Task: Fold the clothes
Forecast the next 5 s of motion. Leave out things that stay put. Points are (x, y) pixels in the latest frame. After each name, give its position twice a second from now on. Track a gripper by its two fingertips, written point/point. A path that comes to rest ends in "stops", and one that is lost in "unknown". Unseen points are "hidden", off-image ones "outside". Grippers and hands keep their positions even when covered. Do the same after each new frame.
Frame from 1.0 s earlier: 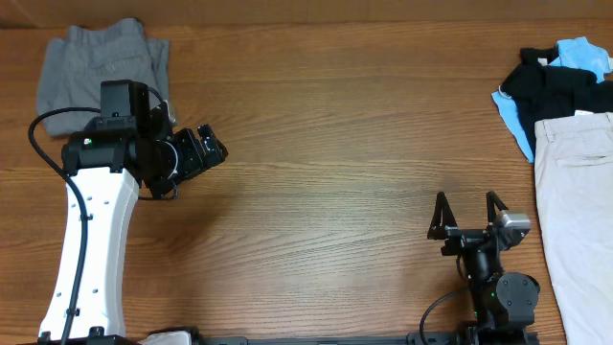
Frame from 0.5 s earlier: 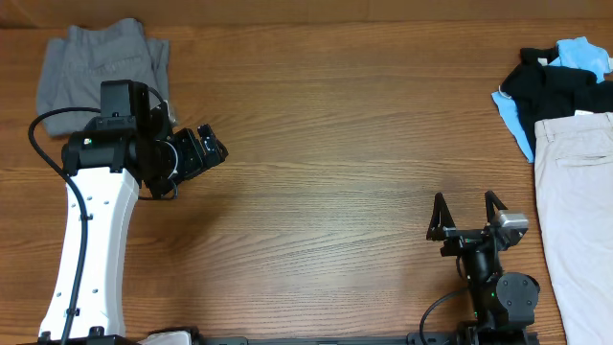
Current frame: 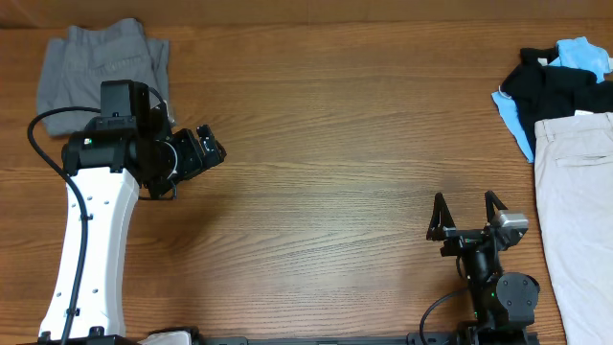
robot's left gripper: (181, 177)/(222, 153) (149, 186)/(197, 162) (149, 211)/(204, 207) (174, 204)/(223, 208) (179, 197)/(229, 207) (173, 198)/(224, 207) (148, 205)/(201, 202) stops

